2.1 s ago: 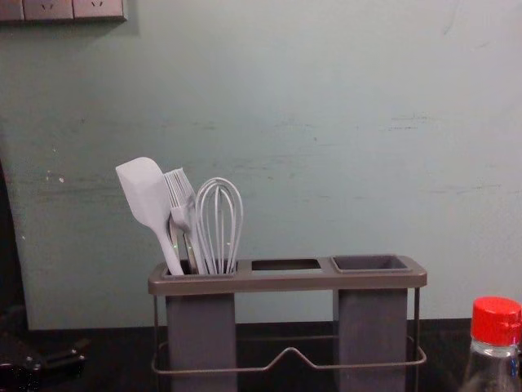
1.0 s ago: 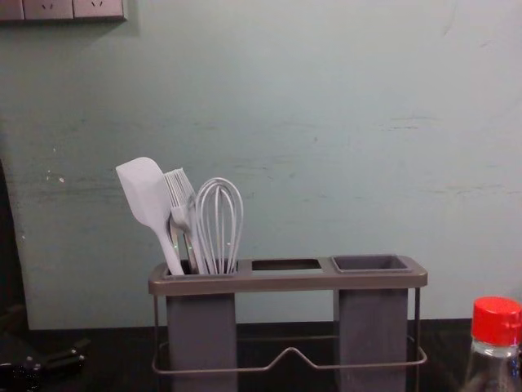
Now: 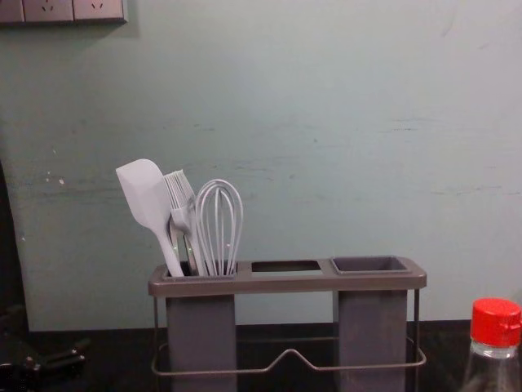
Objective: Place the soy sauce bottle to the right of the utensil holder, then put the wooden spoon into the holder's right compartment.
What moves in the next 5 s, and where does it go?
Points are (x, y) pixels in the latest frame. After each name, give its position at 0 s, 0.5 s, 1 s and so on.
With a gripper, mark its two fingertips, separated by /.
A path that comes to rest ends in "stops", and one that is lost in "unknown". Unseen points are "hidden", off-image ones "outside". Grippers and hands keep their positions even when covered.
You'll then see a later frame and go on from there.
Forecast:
soy sauce bottle with red cap: (494, 353) (494, 353) (494, 353) (495, 352) (501, 350) (514, 342) (498, 335) (482, 327) (467, 322) (454, 323) (452, 326)
robot's right gripper: outside outside (475, 343)/outside (442, 335)/(486, 302) (455, 318)/(477, 303) (506, 260)/outside (487, 247)/(504, 237) (454, 248)/(471, 239) (435, 246)/(452, 238) (423, 248)/(440, 239) (420, 252)/(439, 244)

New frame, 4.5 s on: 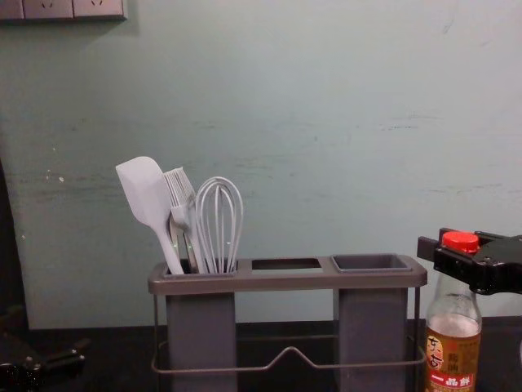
robot's right gripper: (423, 248)/(440, 239) (420, 252)/(439, 244) (434, 219)/(477, 201) (469, 203)/(520, 175) (471, 232)/(520, 193) (421, 337)/(467, 284) (413, 349)/(459, 295) (411, 358)/(456, 305) outside outside outside

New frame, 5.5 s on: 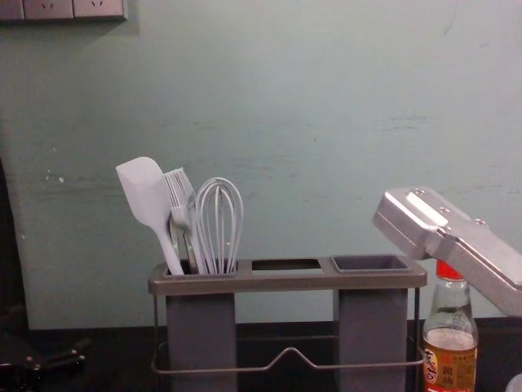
wooden spoon: hidden hidden hidden hidden hidden hidden hidden (376, 373) (413, 349) (433, 339) (469, 220)
robot's right gripper: outside outside outside outside outside outside outside outside/(393, 363) (375, 349)/(434, 308) (371, 348)/(431, 307) (397, 153)/(469, 122)

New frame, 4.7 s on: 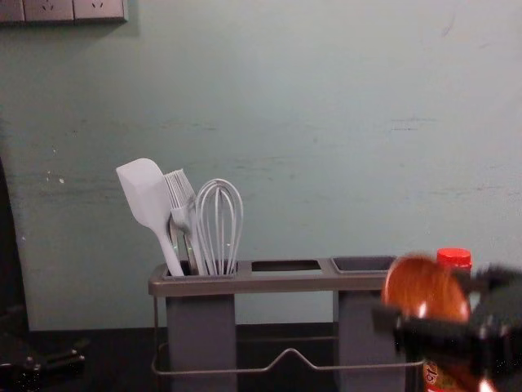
wooden spoon: (440, 335) (489, 143) (455, 127) (422, 111) (391, 99) (373, 105) (366, 122) (364, 143) (364, 182) (365, 221) (359, 238)
robot's right gripper: (379, 329)/(440, 289) (414, 65)/(493, 39) (414, 5)/outside outside (350, 20)/(400, 16) (334, 31)/(383, 28) (328, 53)/(378, 49) (329, 71)/(382, 64) (327, 112)/(381, 103) (325, 157)/(379, 146) (326, 165)/(388, 152)

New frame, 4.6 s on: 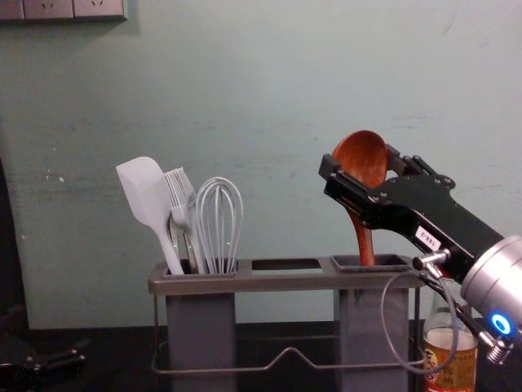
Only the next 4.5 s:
wooden spoon: (365, 229) (357, 241) (350, 253) (346, 260) stops
robot's right gripper: (326, 164)/(379, 152) (326, 156)/(390, 143) (332, 92)/(398, 81) (341, 50)/(415, 38) (351, 38)/(438, 24) (398, 82)/(488, 63) outside outside outside (490, 301)/outside

